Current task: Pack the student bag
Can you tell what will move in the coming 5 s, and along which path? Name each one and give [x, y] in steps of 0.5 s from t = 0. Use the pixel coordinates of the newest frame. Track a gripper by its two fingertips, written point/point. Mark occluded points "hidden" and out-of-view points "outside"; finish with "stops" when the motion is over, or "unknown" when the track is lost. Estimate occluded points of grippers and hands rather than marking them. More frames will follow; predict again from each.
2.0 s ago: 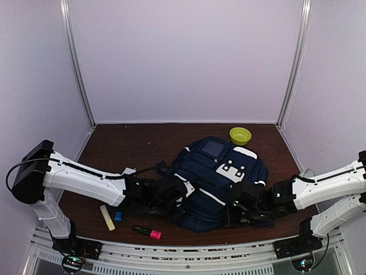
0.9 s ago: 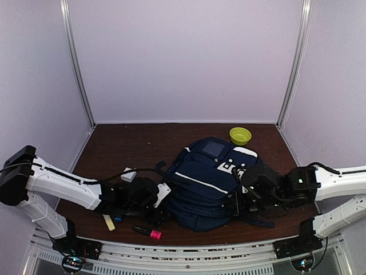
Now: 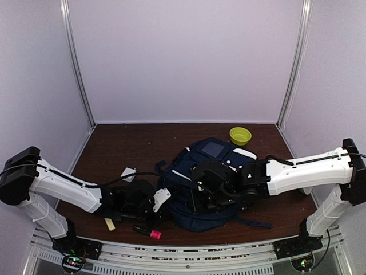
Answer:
navy blue backpack: [211, 183] [209, 183] [209, 183] [209, 183] [209, 183] [209, 183] [209, 183] [204, 183] [198, 183] stops
left gripper: [157, 226]/[168, 217] [153, 219]/[161, 214] [154, 209]/[162, 202] [165, 209]/[174, 201] [173, 210]/[179, 204] [175, 209]/[179, 206] [175, 208]/[178, 206] [167, 198]/[170, 196] [156, 186]/[159, 183] [153, 185]/[155, 182] [153, 182]/[156, 179]
right gripper: [188, 207]/[187, 202] [180, 202]/[178, 196] [192, 185]/[190, 177] [223, 189]/[220, 180] [223, 192]/[219, 183] [222, 194]/[218, 184] [221, 197]/[217, 187] [213, 201]/[209, 192] [196, 202]/[191, 194] [183, 200]/[179, 192] [190, 192]/[187, 186]

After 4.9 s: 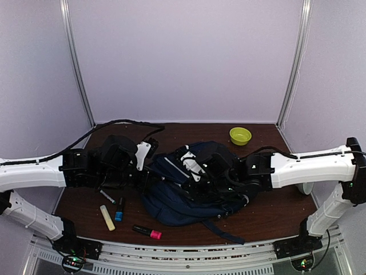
navy blue backpack: [197, 184] [202, 190] [208, 192] [211, 194] [212, 195] [211, 198] stops
left gripper: [152, 183]/[155, 180] [157, 178]/[158, 175] [164, 180]/[166, 177] [165, 180]/[167, 177] [160, 178]/[161, 175] [176, 167]/[177, 165] [165, 169]/[169, 164] [137, 177]/[145, 170] [129, 180]/[139, 173] [127, 180]/[137, 175] [134, 180]/[142, 174]
right gripper: [186, 193]/[182, 186] [210, 190]/[207, 186] [196, 191]/[194, 187] [194, 189]/[192, 185] [202, 183]/[199, 179] [208, 175]/[205, 170] [207, 173]/[204, 169] [204, 175]/[201, 171] [203, 179]/[200, 175] [202, 182]/[199, 178] [200, 181]/[197, 177]

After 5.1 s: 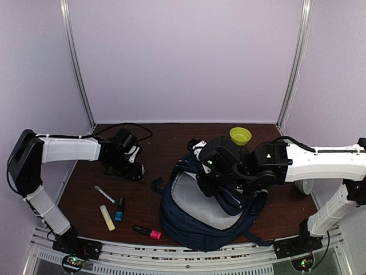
white charger: [137, 172] [153, 172] [175, 170] [192, 193] [196, 193] [196, 193] [196, 193] [198, 193] [202, 193] stops
left gripper: [136, 180]/[144, 173] [150, 183]/[148, 172] [177, 182]/[169, 171] [184, 180]/[176, 167] [168, 183]/[173, 172] [171, 187]/[177, 180] [178, 184]/[187, 174] [185, 173]/[193, 166] [186, 173]/[193, 166] [187, 173]/[194, 167] [181, 175]/[190, 167]
right gripper: [199, 180]/[196, 176] [202, 169]/[199, 164] [203, 164]/[201, 160] [206, 160]/[204, 155] [206, 166]/[203, 162] [198, 177]/[195, 174] [199, 184]/[196, 179] [208, 190]/[204, 184] [215, 193]/[211, 186] [218, 199]/[214, 192] [221, 194]/[217, 188]

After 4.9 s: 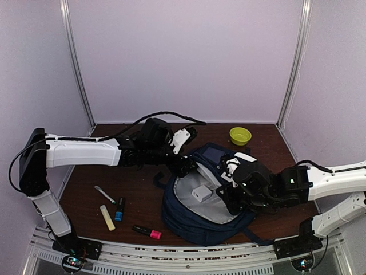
navy blue backpack: [212, 194] [213, 190] [213, 183] [213, 179] [213, 179] [213, 178] [213, 178] [213, 177] [216, 174] [217, 171] [217, 171]
white charger: [202, 193] [202, 189] [201, 182] [201, 178] [201, 178] [201, 178] [201, 177] [201, 176] [204, 173] [207, 169] [208, 169]
black highlighter with blue cap: [120, 209] [120, 209] [120, 209] [120, 209] [120, 209] [123, 206] [144, 181] [182, 163] [197, 166] [201, 167] [199, 168]
left gripper: [188, 172]/[197, 166] [162, 185]/[171, 175] [132, 202]/[143, 198] [114, 211]/[127, 210] [114, 216]/[125, 215] [118, 214]/[127, 212] [139, 194]/[146, 189] [177, 179]/[182, 173] [192, 181]/[197, 175] [197, 182]/[203, 174] [200, 184]/[208, 174]
right gripper: [221, 197]/[216, 190] [222, 187]/[219, 182] [218, 183]/[215, 179] [216, 181]/[213, 177] [216, 181]/[213, 177] [214, 182]/[212, 178] [214, 181]/[211, 177] [215, 180]/[212, 176] [223, 174]/[221, 170] [226, 171]/[224, 167] [226, 171]/[224, 167]

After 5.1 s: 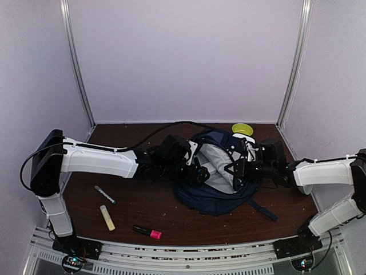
black highlighter with pink cap: [147, 232] [147, 232] [147, 232] [147, 232] [147, 233] [151, 233] [161, 225] [163, 225] [174, 210] [197, 161] [206, 159]
left gripper: [201, 184]/[209, 174] [179, 185]/[187, 174] [144, 224]/[159, 217] [139, 241]/[152, 232] [147, 241]/[151, 230] [155, 237]/[154, 228] [164, 232]/[162, 223] [158, 232]/[158, 223] [167, 218]/[166, 209] [196, 169]/[191, 160] [205, 166]/[201, 158]

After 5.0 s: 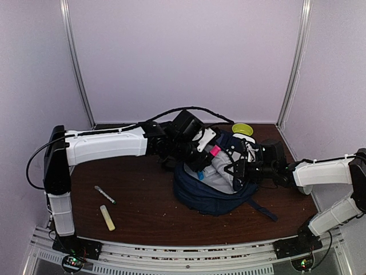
black highlighter with pink cap: [206, 159] [205, 174] [205, 176] stops
pale yellow highlighter: [108, 218] [108, 218] [108, 218] [108, 218] [108, 218] [108, 218] [108, 218] [127, 187] [165, 156] [186, 147] [199, 163]
left gripper: [206, 166]/[201, 158] [190, 171]/[199, 165] [147, 170]/[157, 171] [107, 188]/[120, 190] [90, 205]/[107, 204] [94, 215]/[110, 212] [103, 215]/[112, 214] [126, 186]/[131, 181] [164, 155]/[169, 149] [184, 145]/[189, 140] [199, 150]/[204, 142]

